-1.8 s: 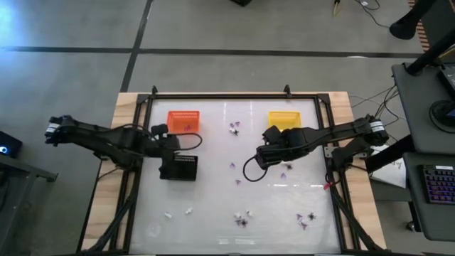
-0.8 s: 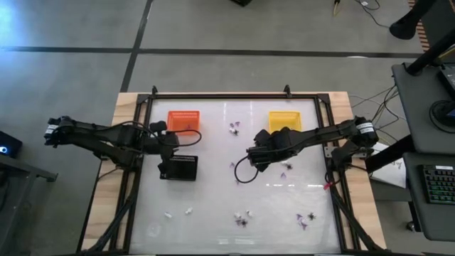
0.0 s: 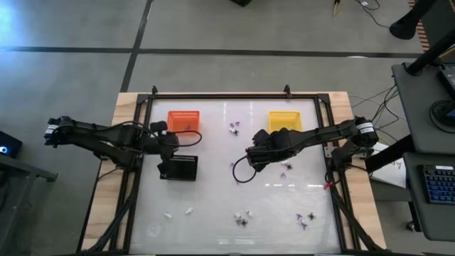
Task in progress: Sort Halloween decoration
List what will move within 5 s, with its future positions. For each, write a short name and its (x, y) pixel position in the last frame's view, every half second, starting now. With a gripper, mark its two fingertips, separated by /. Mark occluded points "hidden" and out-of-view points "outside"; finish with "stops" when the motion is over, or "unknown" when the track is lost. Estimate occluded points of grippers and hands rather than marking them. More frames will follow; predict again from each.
robot's right gripper: (265, 148)/(266, 148) (262, 145)/(263, 145) (262, 145)/(262, 145) (260, 145)/(260, 145) (260, 145)/(260, 145) (258, 147)/(261, 143) (251, 147)/(254, 144) (251, 146)/(254, 143) (247, 145)/(250, 142) (262, 154)/(264, 151) (277, 162)/(278, 158)

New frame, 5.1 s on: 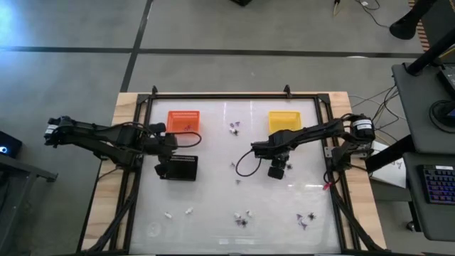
robot's left gripper: (174, 147)/(175, 152) (174, 147)/(175, 152) (174, 147)/(175, 152) (173, 147)/(174, 152) (172, 147)/(173, 152) (171, 147)/(172, 152) (170, 147)/(172, 152) (170, 147)/(171, 152) (171, 152)/(172, 156) (172, 157)/(173, 161) (173, 157)/(174, 161)
robot's right gripper: (279, 163)/(280, 160) (283, 164)/(284, 161) (284, 160)/(284, 160) (274, 154)/(274, 154) (274, 127)/(274, 127) (283, 117)/(283, 117) (283, 116)/(283, 116) (283, 118)/(287, 115) (285, 126)/(289, 122) (278, 138)/(282, 134) (253, 139)/(257, 136)

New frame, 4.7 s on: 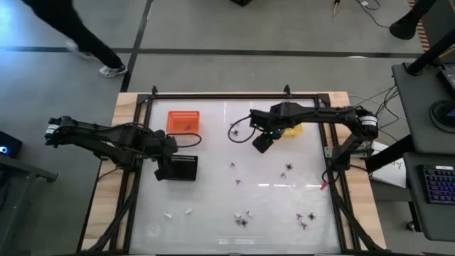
robot's right gripper: (266, 140)/(270, 136) (241, 130)/(245, 127) (237, 114)/(241, 112) (230, 120)/(233, 118) (230, 121)/(233, 119) (231, 123)/(234, 120) stops

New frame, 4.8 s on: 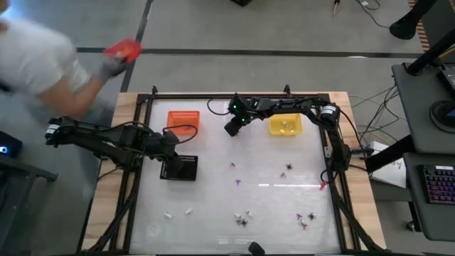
robot's left gripper: (177, 155)/(179, 158) (177, 155)/(179, 158) (177, 155)/(179, 158) (177, 155)/(179, 158) (177, 155)/(179, 158) (177, 155)/(180, 158) (178, 156)/(180, 159) (177, 164)/(178, 168) (174, 169)/(174, 173) stops
robot's right gripper: (232, 123)/(233, 122) (231, 122)/(231, 122) (220, 118)/(221, 118) (202, 119)/(202, 119) (194, 121)/(194, 121) (192, 123)/(193, 122) (203, 122)/(204, 120) (226, 127)/(227, 124) (238, 151)/(240, 147) (237, 187)/(240, 183) (240, 212)/(243, 207)

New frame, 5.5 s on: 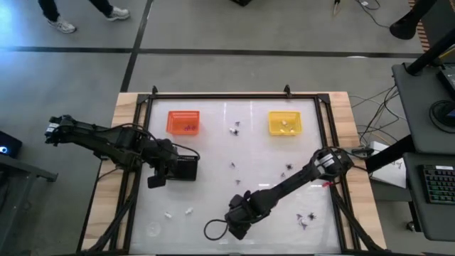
robot's left gripper: (173, 170)/(173, 174) (173, 170)/(172, 174) (173, 170)/(172, 174) (172, 169)/(171, 174) (169, 168)/(168, 173) (168, 167)/(167, 172) (167, 160)/(166, 165) stops
robot's right gripper: (243, 221)/(247, 216) (243, 223)/(247, 218) (247, 219)/(248, 218) (243, 220)/(243, 220) (235, 212)/(235, 212) (208, 186)/(208, 186) (191, 169)/(191, 169) (187, 167)/(187, 167) (186, 166)/(188, 163) (222, 162)/(225, 159) (230, 149)/(232, 147)

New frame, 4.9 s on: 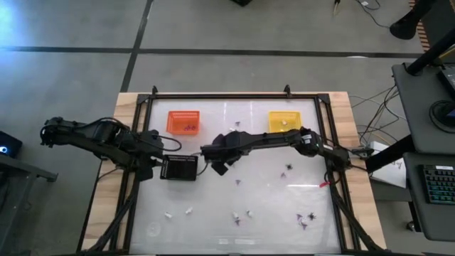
robot's right gripper: (231, 154)/(233, 151) (229, 133)/(230, 131) (231, 128)/(232, 126) (230, 131)/(231, 129) (232, 128)/(233, 126) (235, 129)/(235, 129) (236, 126)/(236, 125) (250, 126)/(250, 126) (269, 121)/(269, 121) (278, 120)/(278, 120) (278, 120)/(281, 117)

